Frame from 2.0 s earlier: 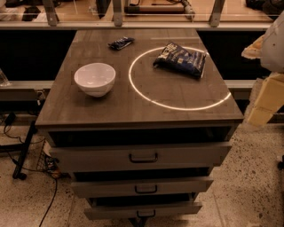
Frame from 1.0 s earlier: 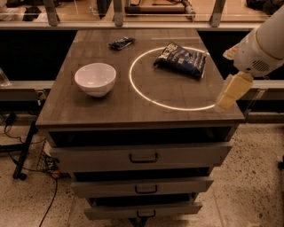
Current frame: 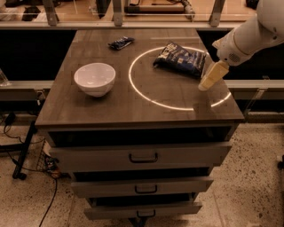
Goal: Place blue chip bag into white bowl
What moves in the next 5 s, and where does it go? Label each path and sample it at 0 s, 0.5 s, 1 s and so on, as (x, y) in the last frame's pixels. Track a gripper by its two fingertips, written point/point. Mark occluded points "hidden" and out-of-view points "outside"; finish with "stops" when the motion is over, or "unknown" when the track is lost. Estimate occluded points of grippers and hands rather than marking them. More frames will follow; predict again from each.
blue chip bag: (181, 60) (181, 60) (181, 60) (179, 60) (176, 58) stops
robot gripper with yellow fingers: (201, 88)/(213, 44) (198, 89)/(214, 49) (196, 89)/(214, 51) (196, 85)/(211, 52) (194, 71)/(201, 55) (193, 62)/(197, 52) (191, 53)/(194, 49) (189, 59)/(194, 52) (185, 64)/(196, 50) (181, 67)/(197, 48) (178, 66)/(196, 47)

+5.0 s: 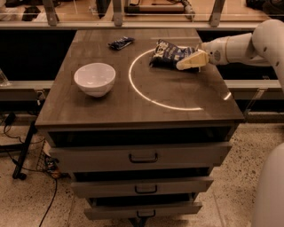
blue chip bag: (175, 56) (176, 56) (178, 55) (176, 49) (173, 39) (151, 45) (126, 39) (105, 41) (92, 52) (89, 61) (92, 65)
robot gripper with yellow fingers: (178, 66)/(196, 47) (179, 65)/(191, 49) (183, 63)/(190, 51) (187, 52)/(191, 43) (185, 43)/(190, 33) (165, 47)/(171, 36) (143, 40)/(149, 26) (125, 41)/(131, 26) (112, 50)/(118, 35) (107, 59)/(113, 43) (108, 63)/(114, 47)

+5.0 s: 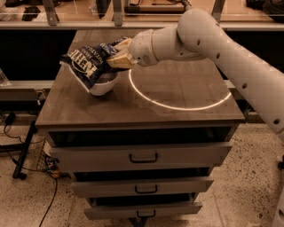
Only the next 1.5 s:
robot gripper with yellow fingers: (108, 63)/(114, 47) (107, 73)/(117, 40) (115, 67)/(131, 20) (122, 57)/(140, 7)

